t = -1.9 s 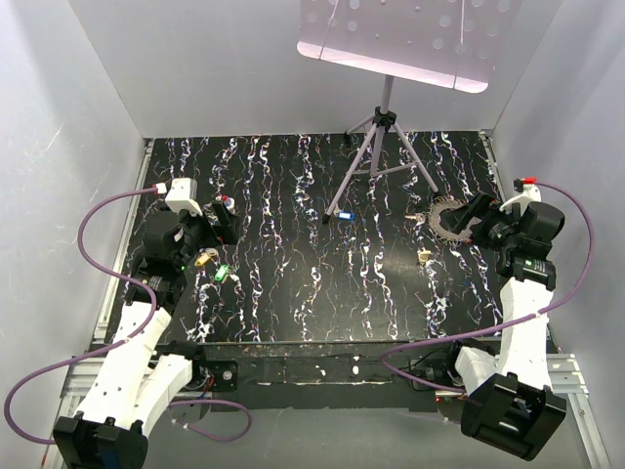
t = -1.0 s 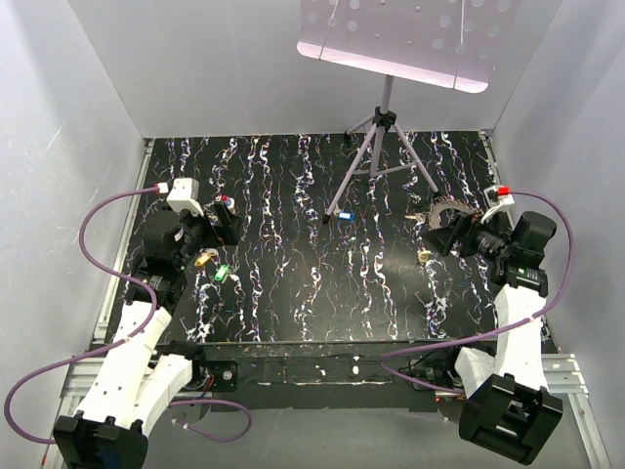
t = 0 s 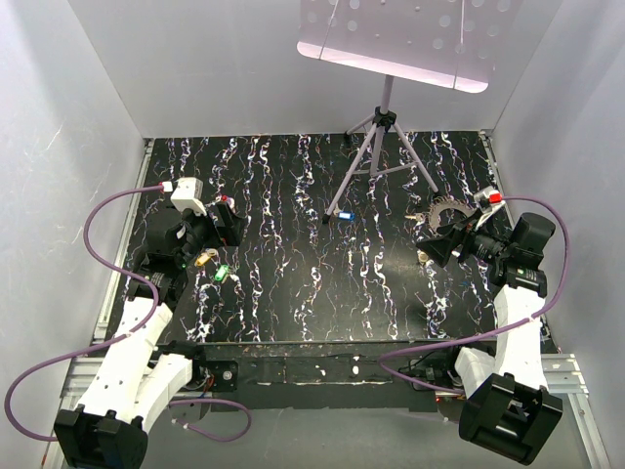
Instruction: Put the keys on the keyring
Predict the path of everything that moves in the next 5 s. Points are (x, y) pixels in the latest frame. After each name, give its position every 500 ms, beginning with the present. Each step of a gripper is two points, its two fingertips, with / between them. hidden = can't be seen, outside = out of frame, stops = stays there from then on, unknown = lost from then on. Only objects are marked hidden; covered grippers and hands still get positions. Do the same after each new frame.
robot's left gripper: (212, 219)/(245, 219) (213, 219)/(246, 219) (215, 221)/(247, 221) (214, 225)/(247, 223) (215, 225)/(247, 224) (214, 226)/(247, 225) (216, 225)/(249, 225) (217, 227)/(246, 221) (213, 240)/(243, 233) (209, 248)/(225, 242) (203, 250)/(212, 246)
robot's right gripper: (418, 241)/(437, 228) (418, 242)/(436, 228) (418, 243)/(436, 229) (425, 249)/(442, 237) (425, 248)/(442, 237) (418, 247)/(435, 235) (405, 256)/(420, 241) stops

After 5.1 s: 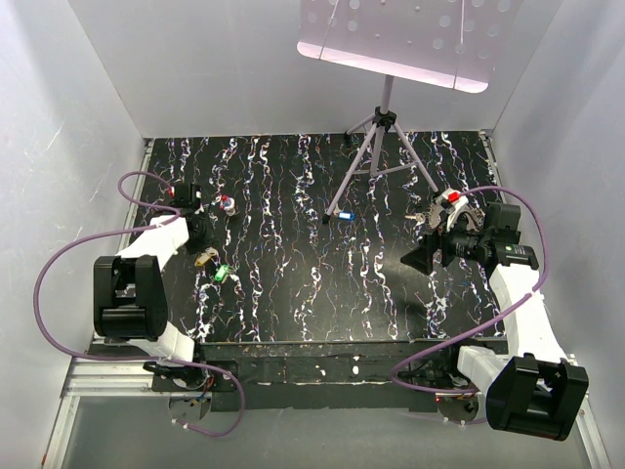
key with yellow tag: (205, 257) (205, 257) (205, 257) (205, 257) (205, 258) (204, 258) (205, 257) (208, 253) (211, 248) (219, 243) (257, 248)
robot's left gripper: (203, 250)/(212, 247) (205, 251)/(212, 248) (204, 251)/(210, 249) (205, 253)/(210, 251) (201, 253)/(205, 252) (201, 253)/(204, 251) (203, 252)/(204, 252) (205, 252)/(206, 252) (206, 246)/(207, 246) (216, 242)/(217, 242) (240, 241)/(240, 241)

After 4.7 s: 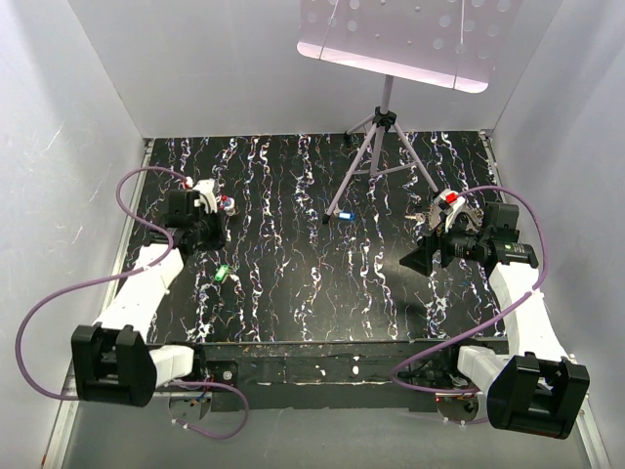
key with yellow tag: hidden (257, 248) (290, 269) (311, 282) (322, 290) (328, 296) (329, 300) (331, 301) (334, 300) (339, 300) (343, 301)
robot's left gripper: (224, 240)/(225, 240) (253, 245)/(254, 245) (286, 264)/(287, 265) (310, 275)/(310, 275) (321, 286)/(321, 286) (326, 291)/(326, 291) (327, 296)/(327, 296) (329, 294)/(329, 295) (332, 295)/(332, 295) (337, 294)/(338, 294) (343, 294)/(343, 295)
robot's right gripper: (400, 259)/(417, 242) (399, 262)/(414, 243) (398, 264)/(411, 243) (396, 277)/(405, 251) (396, 292)/(396, 260) (387, 300)/(384, 265) (380, 310)/(373, 276) (378, 314)/(370, 281) (378, 314)/(370, 281) (365, 310)/(355, 288) (355, 304)/(349, 289)

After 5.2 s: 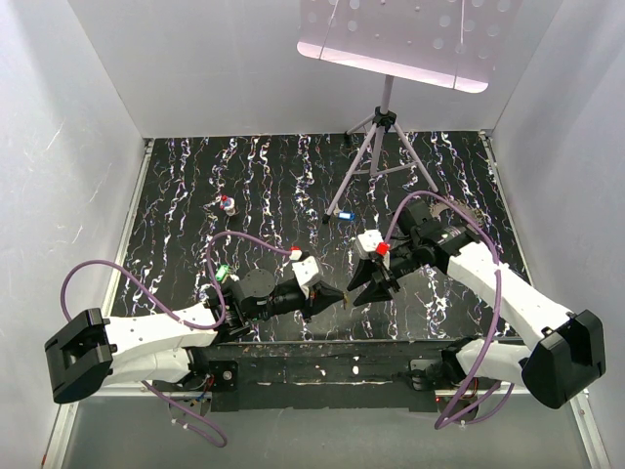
key with yellow tag: (345, 301) (347, 302) (348, 304) (350, 311) (355, 319) (357, 323) (358, 323) (358, 321) (352, 309) (353, 308) (387, 297)
robot's left gripper: (344, 295)/(344, 295) (345, 296)/(346, 296) (346, 297)/(346, 298) (329, 284)/(341, 307) (312, 286)/(325, 316) (318, 295)/(328, 326) (327, 308)/(332, 327) (331, 306)/(335, 321) (329, 303)/(334, 315) (326, 298)/(331, 310) (310, 291)/(316, 303)
robot's right gripper: (352, 304)/(347, 290) (349, 301)/(345, 293) (346, 296)/(346, 296) (349, 302)/(349, 302) (359, 321)/(359, 321) (358, 321)/(358, 321) (359, 320)/(359, 320) (359, 316)/(359, 316) (351, 302)/(351, 302) (351, 299)/(351, 299) (384, 292)/(384, 292)

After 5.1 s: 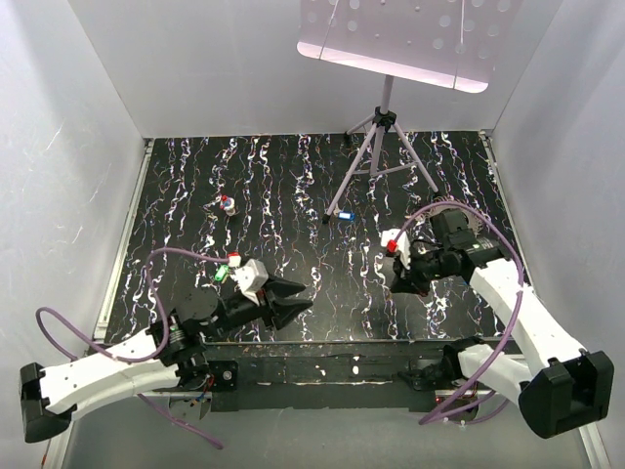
key with yellow tag: (392, 295) (417, 300) (408, 295) (395, 290) (389, 289) stops
robot's left gripper: (306, 288)/(312, 300) (278, 270)/(288, 284) (271, 272)/(282, 287) (272, 273)/(283, 287) (272, 273)/(283, 287) (272, 273)/(283, 287) (272, 273)/(283, 287) (272, 273)/(283, 288) (263, 261)/(289, 292) (249, 233)/(281, 250) (244, 241)/(274, 257)
robot's right gripper: (391, 290)/(391, 290) (420, 297)/(420, 297) (406, 283)/(406, 283) (390, 278)/(390, 278) (384, 280)/(384, 280) (383, 281)/(383, 281) (381, 282)/(384, 280) (382, 280)/(387, 276) (409, 249)/(415, 245) (445, 222)/(453, 220) (460, 227)/(467, 228)

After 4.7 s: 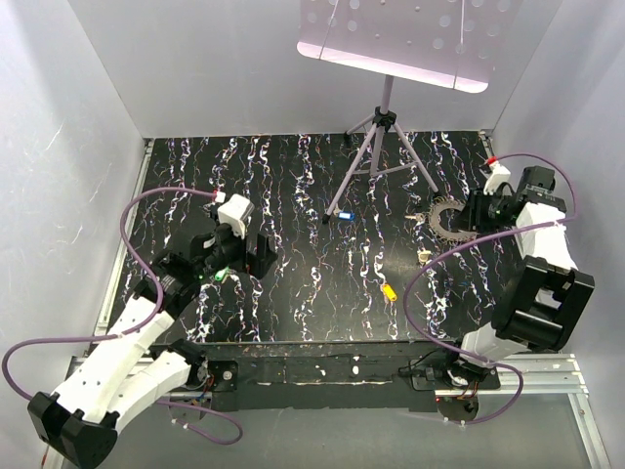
robot's right gripper: (452, 225)/(459, 225) (460, 230)/(467, 231) (457, 229)/(463, 230) (447, 234)/(453, 236) (447, 237)/(453, 239) (447, 236)/(453, 238) (446, 236)/(453, 239) (447, 240)/(454, 243) (448, 235)/(455, 237) stops

